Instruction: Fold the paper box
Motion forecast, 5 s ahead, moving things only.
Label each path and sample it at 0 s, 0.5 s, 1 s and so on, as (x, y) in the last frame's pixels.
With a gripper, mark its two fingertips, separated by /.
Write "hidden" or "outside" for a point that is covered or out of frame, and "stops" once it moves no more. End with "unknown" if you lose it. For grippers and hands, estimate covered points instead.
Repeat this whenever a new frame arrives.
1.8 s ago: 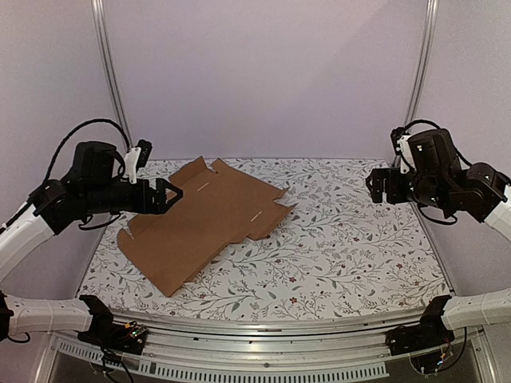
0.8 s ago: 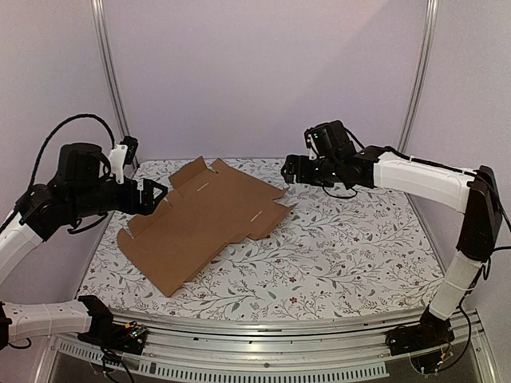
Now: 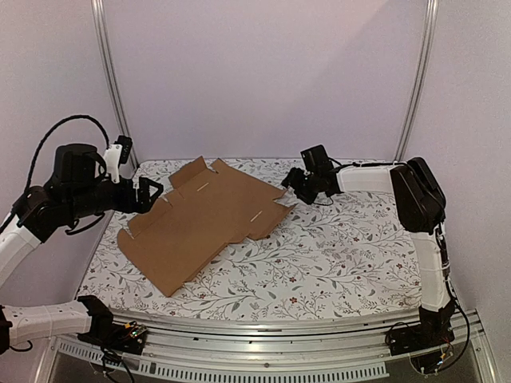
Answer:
brown cardboard box blank: (201, 220) (201, 220) (212, 221) (230, 222) (249, 222) (272, 220) (292, 242) (301, 260) (301, 264) (300, 267) (305, 269)
robot's left gripper: (132, 184)/(162, 188) (130, 184)/(159, 186) (131, 186)/(160, 188) (133, 187)/(161, 188) (139, 182)/(166, 182) (165, 180)/(188, 175) (200, 176)/(218, 178) (225, 170)/(234, 175) (235, 184)/(240, 187) (242, 190)/(242, 190) (239, 197)/(240, 197)
robot's right gripper: (283, 182)/(297, 194) (283, 185)/(291, 192) (286, 189)/(286, 189) (298, 173)/(298, 173) (320, 159)/(320, 159) (348, 156)/(348, 156) (380, 175)/(380, 175) (390, 190)/(390, 190) (389, 193)/(389, 193) (390, 193)/(390, 191) (395, 177)/(405, 166)

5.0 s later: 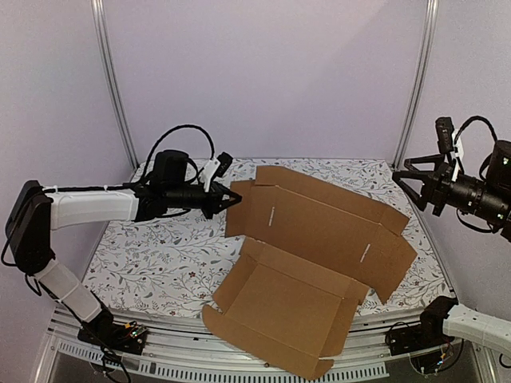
brown cardboard box blank: (305, 269) (302, 275) (299, 277) (297, 277) (294, 278) (288, 278) (287, 278) (285, 278) (284, 276) (281, 270) (278, 271)
robot's left gripper: (239, 198)/(240, 198) (234, 210)/(235, 210) (230, 213)/(230, 213) (227, 214)/(228, 214) (227, 214)/(227, 214) (208, 207)/(220, 214) (190, 180)/(207, 183) (214, 177)/(214, 177) (220, 190)/(220, 190) (231, 197)/(232, 197) (243, 198)/(243, 198)
robot's right gripper: (393, 175)/(404, 164) (360, 191)/(371, 173) (344, 205)/(352, 189) (346, 211)/(351, 201) (344, 210)/(344, 210) (336, 209)/(336, 209) (328, 207)/(328, 207) (316, 208)/(316, 208) (316, 204)/(316, 204) (314, 201)/(314, 201) (315, 208)/(315, 208)

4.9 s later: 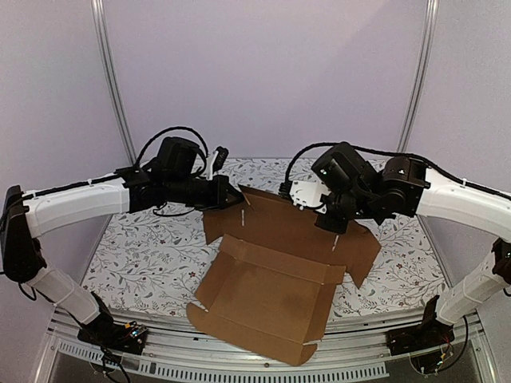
brown cardboard box blank: (278, 271) (278, 271) (272, 262) (266, 254) (260, 246) (257, 247) (255, 244) (253, 243) (255, 245) (258, 249) (260, 254)
robot's left gripper: (242, 198)/(243, 198) (231, 198)/(232, 197) (213, 223)/(214, 223) (205, 224)/(206, 224) (189, 203)/(189, 203) (186, 192)/(186, 192) (200, 191)/(200, 191) (209, 195)/(209, 195) (216, 208)/(216, 208) (205, 211)/(206, 211) (180, 205)/(183, 205)
robot's right gripper: (315, 208)/(315, 208) (318, 207)/(318, 207) (327, 202)/(327, 202) (333, 198)/(333, 198) (341, 204)/(341, 204) (348, 212)/(348, 212) (352, 213)/(352, 213) (351, 205)/(351, 205) (346, 206)/(346, 206) (341, 211)/(341, 211) (337, 214)/(337, 214)

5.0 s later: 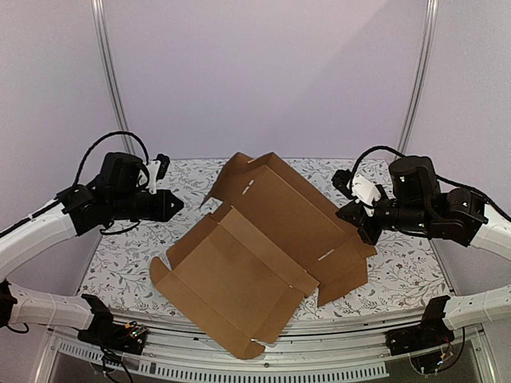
brown cardboard box blank: (260, 254) (261, 254) (262, 255) (265, 257) (266, 258) (267, 259) (271, 259) (276, 259) (278, 277) (279, 285) (282, 288)
robot's left gripper: (180, 205)/(183, 205) (199, 225)/(201, 225) (194, 235)/(196, 235) (202, 248)/(202, 248) (197, 231)/(197, 231) (194, 233)/(194, 233) (197, 240)/(198, 240) (199, 242)/(200, 242) (191, 232)/(193, 231) (192, 227)/(194, 227) (211, 217)/(213, 216)
robot's right gripper: (338, 213)/(338, 213) (338, 214)/(338, 214) (339, 215)/(339, 215) (341, 220)/(341, 220) (340, 221)/(340, 221) (340, 221)/(340, 221) (340, 222)/(340, 222) (345, 220)/(345, 220) (333, 224)/(333, 224) (328, 224)/(328, 224) (326, 226)/(326, 226)

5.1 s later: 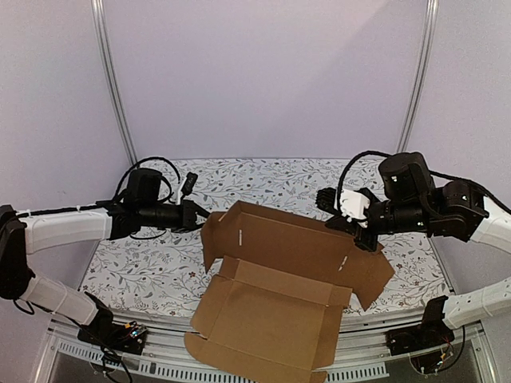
brown cardboard box blank: (283, 289) (286, 290) (287, 293) (283, 297) (280, 298) (278, 300) (277, 302) (277, 303) (277, 307) (281, 312) (275, 313)
robot's left gripper: (214, 220)/(216, 219) (217, 230)/(219, 229) (220, 234)/(221, 233) (222, 240)/(223, 240) (220, 243)/(221, 243) (223, 244)/(225, 243) (214, 238)/(217, 237) (215, 238)/(218, 237) (207, 236)/(212, 234) (206, 236)/(211, 234) (207, 245)/(211, 244)
robot's right gripper: (326, 225)/(326, 225) (326, 225)/(326, 225) (324, 226)/(324, 226) (321, 237)/(321, 237) (320, 242)/(320, 242) (320, 247)/(320, 247) (318, 252)/(318, 252) (318, 252)/(318, 252) (314, 254)/(314, 254) (320, 253)/(320, 253) (314, 258)/(314, 258)

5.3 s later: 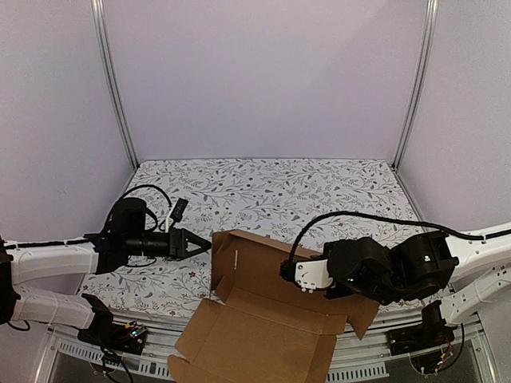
brown cardboard box blank: (271, 314) (264, 315) (263, 318) (258, 315) (252, 301) (247, 288) (244, 282) (246, 267) (248, 259) (250, 264) (253, 266)
robot's left gripper: (207, 247)/(210, 245) (207, 260)/(210, 258) (205, 261)/(208, 260) (199, 259)/(203, 259) (196, 260)/(201, 260) (195, 245)/(203, 245) (192, 241)/(200, 242) (186, 240)/(194, 241) (181, 238)/(189, 238) (172, 231)/(181, 230) (166, 213)/(169, 212)
robot's right gripper: (312, 258)/(312, 258) (312, 259)/(312, 259) (304, 265)/(304, 265) (292, 261)/(292, 261) (287, 251)/(287, 251) (280, 236)/(280, 236) (279, 224)/(279, 224) (281, 212)/(281, 212) (278, 203)/(278, 203) (277, 217)/(277, 217) (283, 217)/(283, 217)

